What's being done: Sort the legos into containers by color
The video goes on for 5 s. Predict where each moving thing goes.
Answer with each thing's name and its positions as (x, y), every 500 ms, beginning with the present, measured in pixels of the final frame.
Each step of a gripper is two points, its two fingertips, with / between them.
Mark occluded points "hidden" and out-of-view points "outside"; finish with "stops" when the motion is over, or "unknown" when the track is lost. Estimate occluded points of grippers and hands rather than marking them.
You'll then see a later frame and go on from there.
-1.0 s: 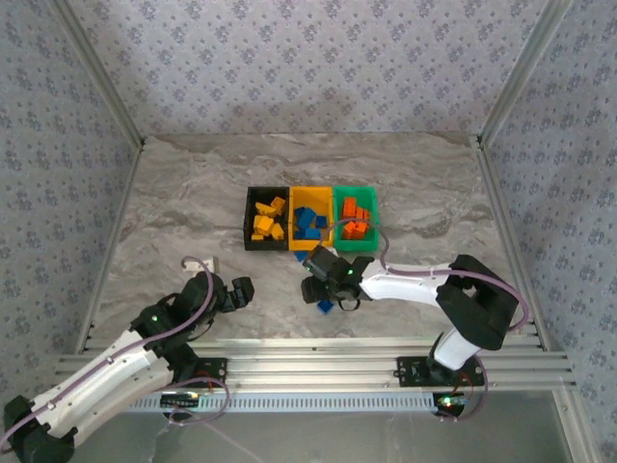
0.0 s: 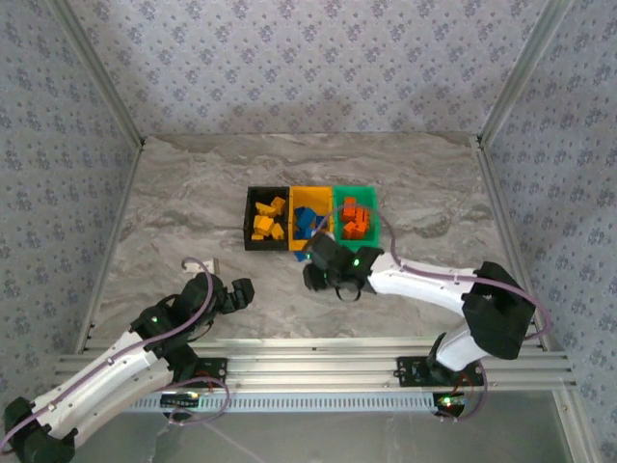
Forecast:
blue lego brick: hidden hidden (320, 278) hidden hidden hidden (315, 225) hidden (316, 225) stops
robot's right gripper: (311, 277)/(321, 276) (303, 214)/(314, 213) (297, 237)/(322, 232) (313, 280)/(334, 274) (312, 280)/(325, 276) (297, 240)/(307, 239) (305, 203)/(316, 203) (288, 219)/(313, 217) (294, 270)/(317, 265) (296, 257)/(313, 253) (300, 264)/(309, 262)

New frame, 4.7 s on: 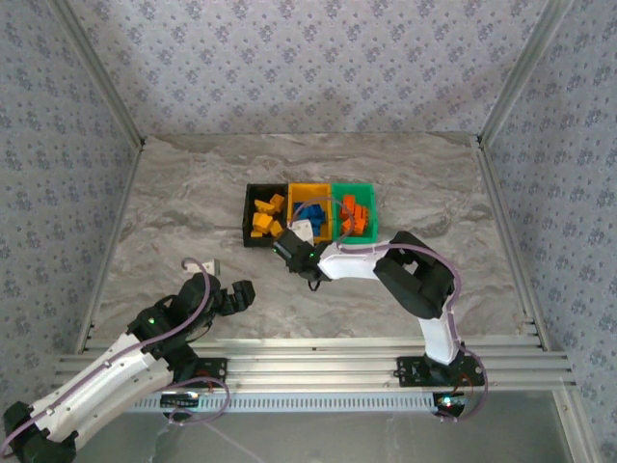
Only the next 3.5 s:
robot's left gripper: (217, 294)/(248, 287) (217, 294)/(248, 287) (217, 293)/(248, 286) (208, 277)/(242, 267) (170, 233)/(206, 221) (167, 230)/(201, 225) (174, 219)/(207, 216) (175, 223)/(208, 220)
robot's right gripper: (298, 254)/(308, 252) (299, 259)/(309, 257) (303, 206)/(319, 207) (318, 209)/(345, 209) (364, 230)/(398, 239) (383, 230)/(416, 241) (415, 218)/(452, 229) (431, 222)/(466, 231)

